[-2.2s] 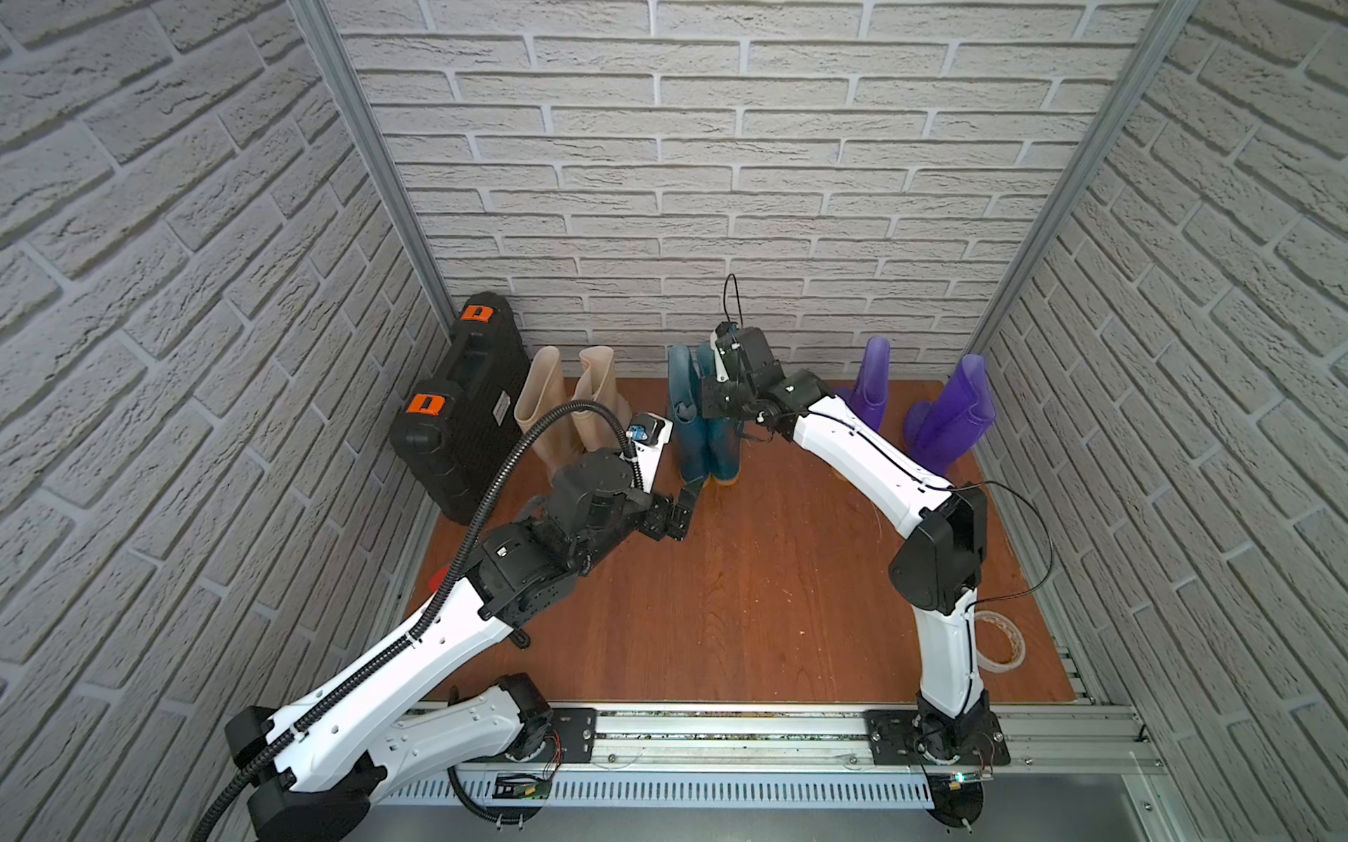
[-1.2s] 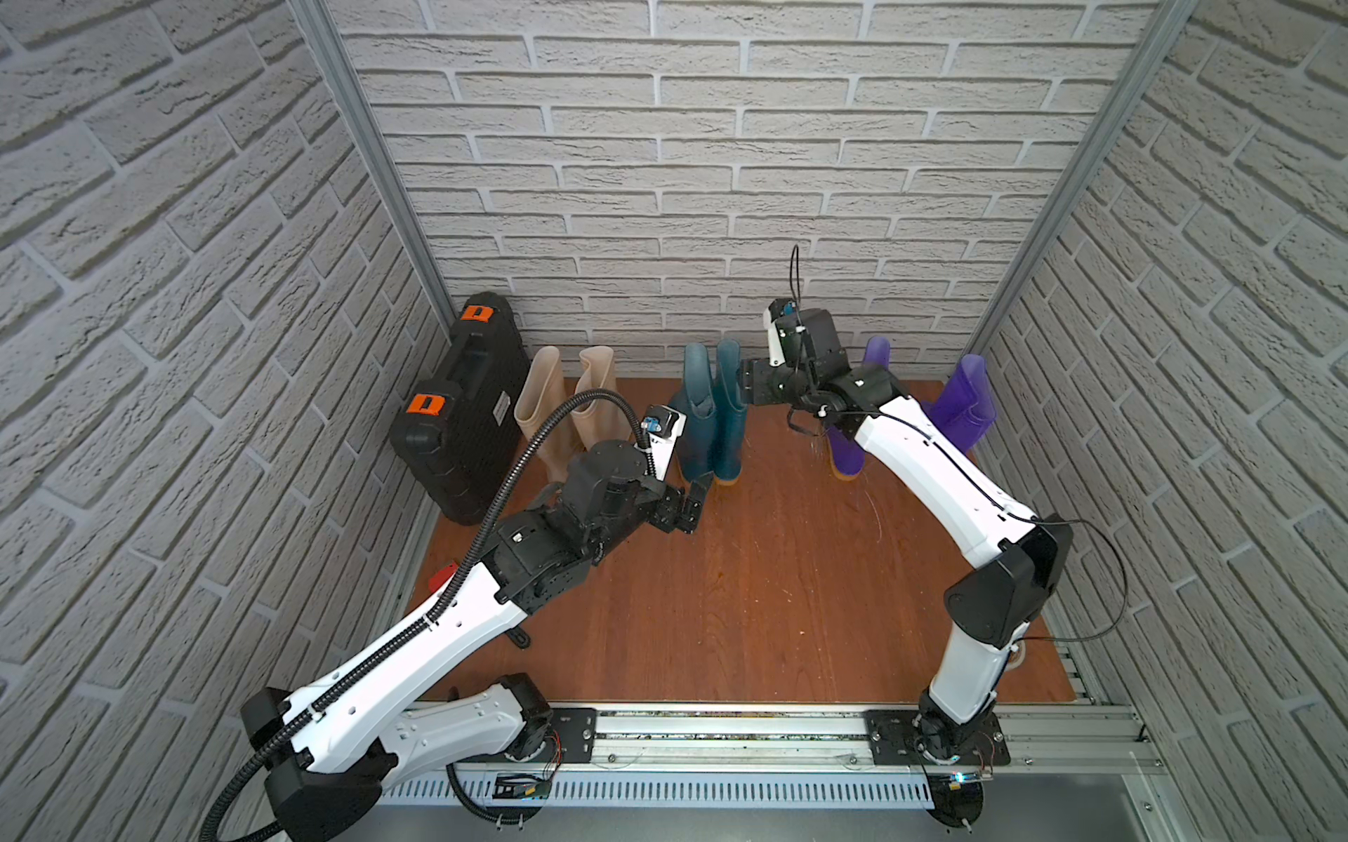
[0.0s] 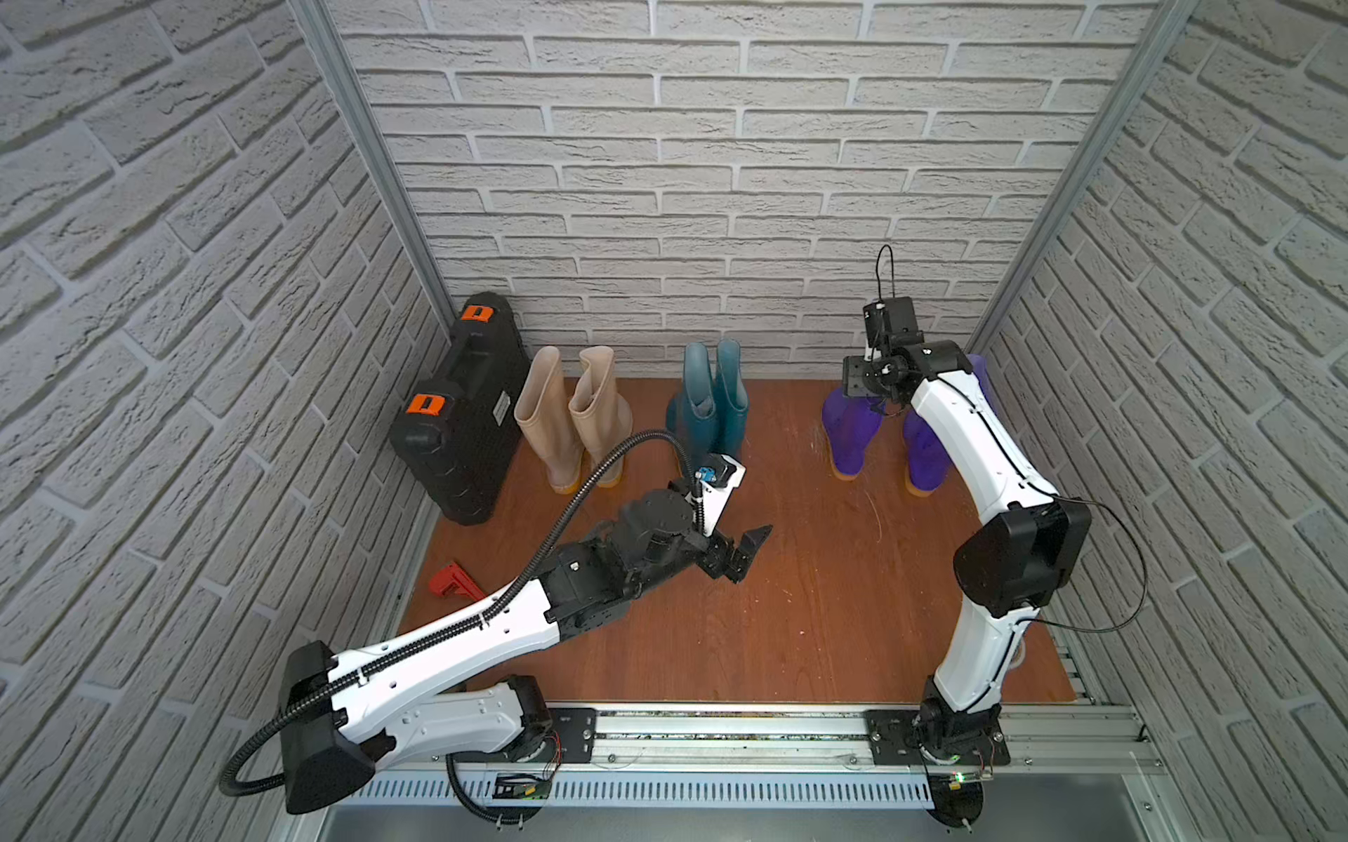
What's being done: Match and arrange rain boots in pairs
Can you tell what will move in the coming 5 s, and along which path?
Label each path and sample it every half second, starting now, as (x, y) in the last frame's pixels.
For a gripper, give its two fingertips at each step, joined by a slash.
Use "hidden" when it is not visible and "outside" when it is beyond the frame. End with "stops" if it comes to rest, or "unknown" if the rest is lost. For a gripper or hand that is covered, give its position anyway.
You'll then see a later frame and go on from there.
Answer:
purple rain boot: (857, 413) (855, 415) (838, 424) (824, 434) stops
purple rain boot: (944, 425) (944, 425) (944, 425) (944, 425) (944, 425) (944, 425) (944, 425) (943, 425) (942, 425) (927, 426) (895, 430)
robot's right gripper: (854, 380)/(889, 381) (864, 380)/(866, 381) (858, 384)/(860, 384) (837, 402)/(839, 402) (822, 392)/(845, 394) (880, 396)/(924, 400) (949, 417)/(1004, 427) (958, 404)/(1010, 417) (953, 400)/(981, 407) (943, 401)/(948, 402) (902, 402)/(904, 402)

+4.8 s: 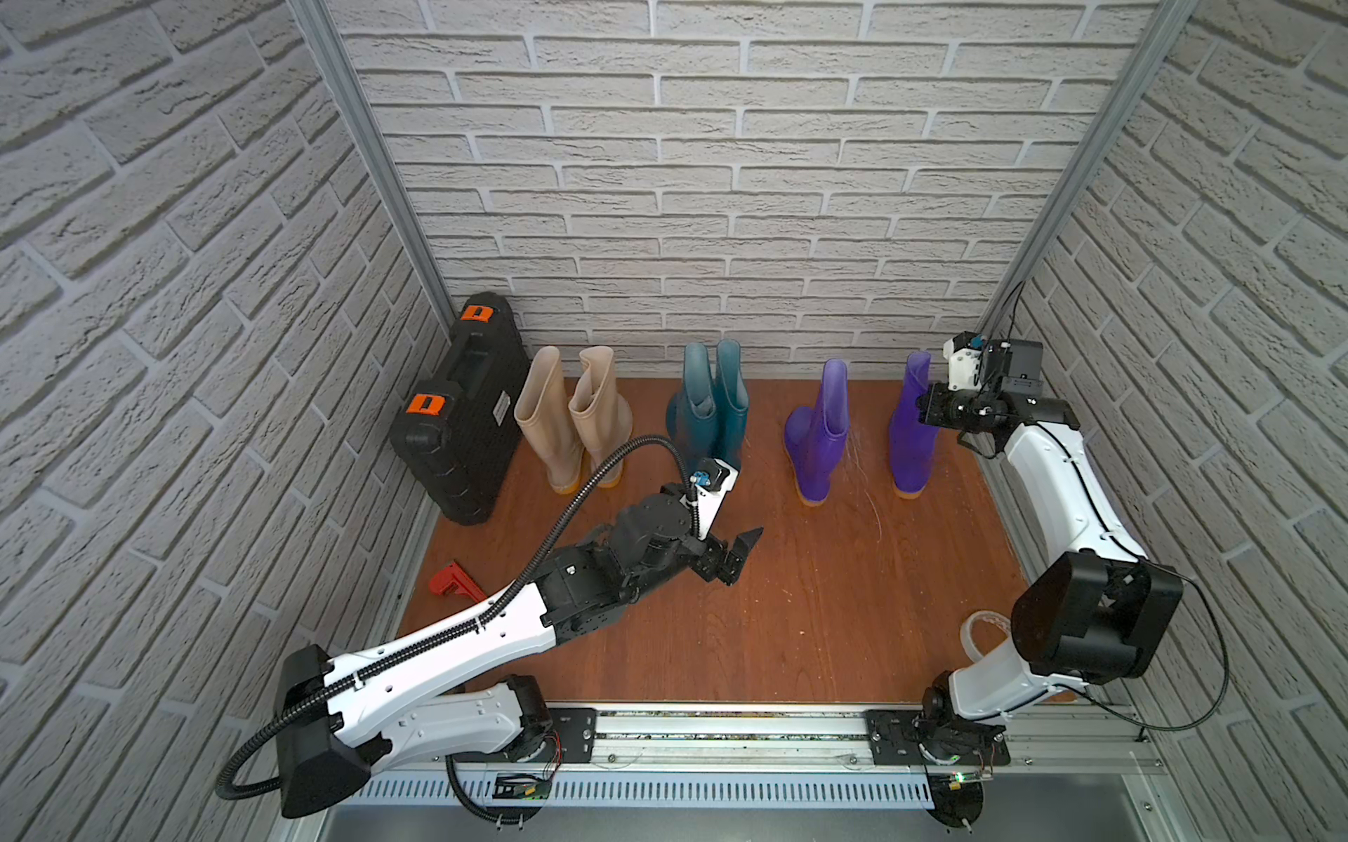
purple rain boot: (912, 427) (862, 436) stops
robot's left gripper: (709, 493)/(760, 531) (709, 493)/(760, 531) (705, 491)/(757, 528) (663, 442)/(723, 469) (595, 407)/(660, 420) (555, 471)/(615, 480) (504, 508)/(562, 502) (493, 516)/(547, 507) (508, 506)/(560, 501) (511, 504)/(562, 499) (511, 487)/(562, 483)
robot's right gripper: (916, 401)/(919, 402) (872, 410)/(874, 411) (866, 403)/(887, 403) (878, 394)/(921, 392) (908, 430)/(966, 433) (909, 481)/(967, 490) (891, 486)/(944, 494) (883, 477)/(935, 483) (879, 486)/(930, 488) (859, 491)/(905, 491) (840, 495)/(885, 489)

